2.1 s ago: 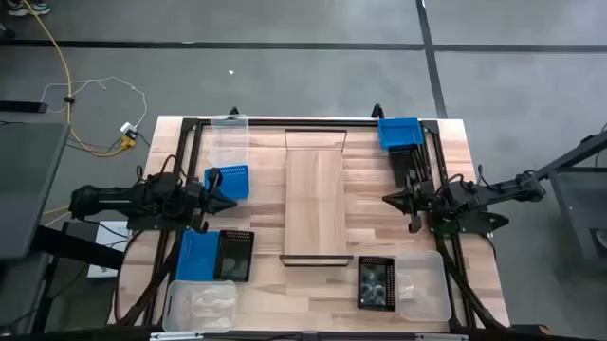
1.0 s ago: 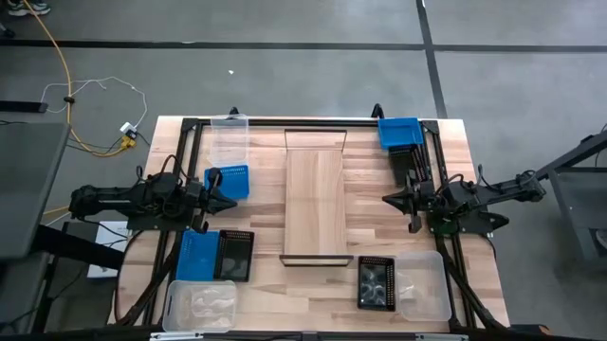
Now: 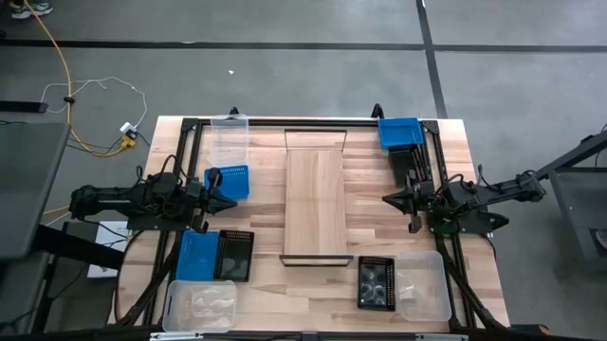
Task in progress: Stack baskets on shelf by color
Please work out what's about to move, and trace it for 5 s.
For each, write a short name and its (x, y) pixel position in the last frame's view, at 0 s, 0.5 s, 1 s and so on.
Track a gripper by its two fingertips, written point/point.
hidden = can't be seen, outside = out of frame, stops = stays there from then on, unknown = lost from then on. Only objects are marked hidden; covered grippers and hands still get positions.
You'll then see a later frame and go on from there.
black perforated basket: (408, 165) (408, 165) (408, 165) (408, 165) (408, 165) (408, 165) (408, 165) (400, 165) (360, 169) (323, 218) (319, 225)
robot's right gripper: (383, 198)/(383, 198) (383, 198)/(383, 198) (404, 168)/(404, 168) (401, 144)/(401, 143) (384, 158)/(397, 159) (383, 165)/(397, 163) (386, 166)/(394, 164) (391, 162)/(391, 162) (347, 178)/(348, 178) (316, 229)/(316, 229) (312, 236)/(312, 236)

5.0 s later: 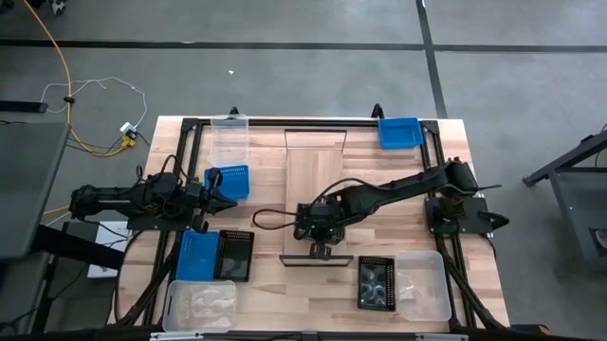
black perforated basket: (319, 225) (320, 232) (319, 235) stops
robot's right gripper: (312, 236)/(312, 236) (314, 245)/(314, 240) (318, 220)/(319, 208) (317, 208)/(317, 208) (312, 209)/(312, 209) (307, 210)/(307, 210) (303, 215)/(303, 215) (302, 219)/(302, 219) (327, 210)/(327, 210) (374, 256)/(375, 254) (378, 267)/(378, 252)

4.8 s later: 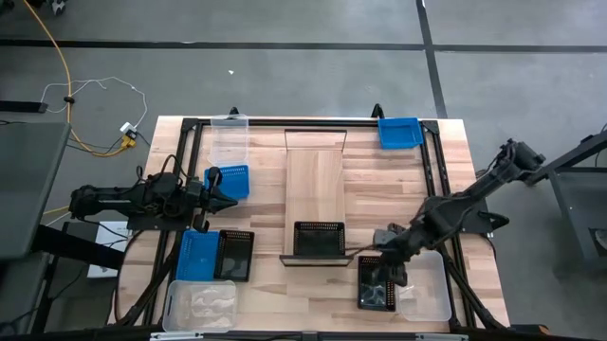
black perforated basket: (377, 283) (377, 283) (383, 288) (389, 294) (361, 265) (323, 229) (324, 223) (334, 223) (347, 217) (356, 212) (361, 210)
robot's right gripper: (379, 270)/(380, 259) (376, 268)/(376, 254) (376, 264)/(376, 263) (387, 271)/(387, 270) (357, 203)/(357, 203) (314, 189)/(314, 189) (321, 193)/(321, 193) (331, 194)/(331, 194) (343, 191)/(343, 191) (360, 186)/(360, 186) (346, 185)/(346, 185)

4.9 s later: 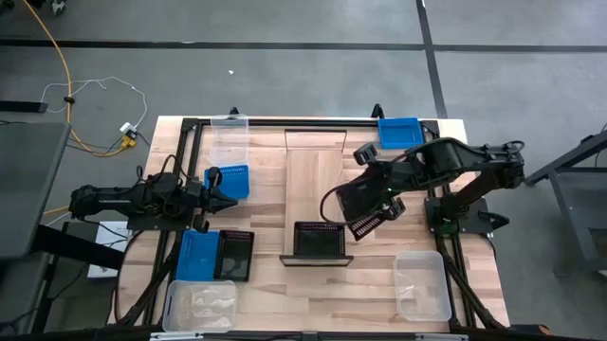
black perforated basket: (362, 208) (354, 216) (345, 224) (337, 230) (336, 230) (338, 233) (325, 235) stops
robot's right gripper: (354, 184)/(354, 184) (324, 203)/(324, 203) (329, 213)/(329, 213) (329, 220)/(329, 220) (325, 228)/(325, 228) (324, 231)/(324, 231) (319, 235)/(314, 233) (323, 230)/(314, 222) (353, 221)/(350, 211) (352, 224)/(355, 216) (337, 210)/(342, 205)

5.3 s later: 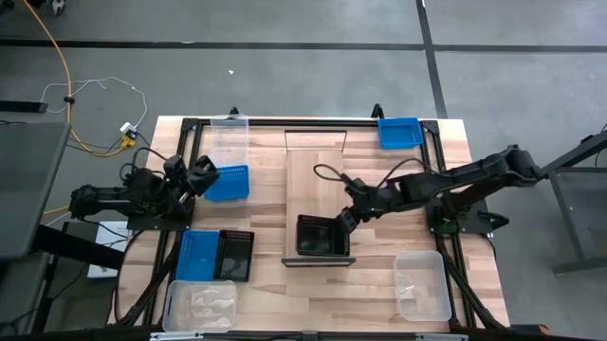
robot's left gripper: (219, 175)/(219, 175) (247, 173)/(247, 173) (254, 165)/(254, 165) stops
robot's right gripper: (336, 220)/(342, 215) (339, 221)/(345, 217) (337, 218)/(340, 209) (331, 224)/(333, 215) (331, 223)/(331, 222) (331, 222)/(331, 222) (344, 222)/(344, 222) (343, 222)/(343, 222) (343, 223)/(344, 222) (342, 227)/(343, 220) (337, 226)/(339, 217)

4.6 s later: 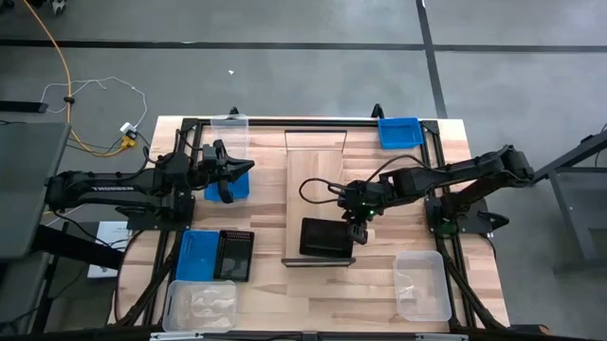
robot's left gripper: (254, 163)/(254, 163) (254, 163)/(254, 163) (254, 163)/(254, 163) (254, 165)/(254, 165) (254, 165)/(254, 165) (255, 165)/(255, 165) (255, 165)/(255, 165) (255, 166)/(255, 166) (258, 177)/(259, 177) (249, 204)/(248, 218) (247, 221)/(245, 236)
robot's right gripper: (341, 228)/(342, 220) (334, 226)/(335, 218) (321, 225)/(321, 224) (325, 216)/(325, 216) (335, 213)/(335, 213) (322, 216)/(322, 216) (315, 218)/(315, 218) (312, 221)/(312, 221) (326, 211)/(326, 211) (340, 200)/(340, 200) (341, 201)/(341, 201)

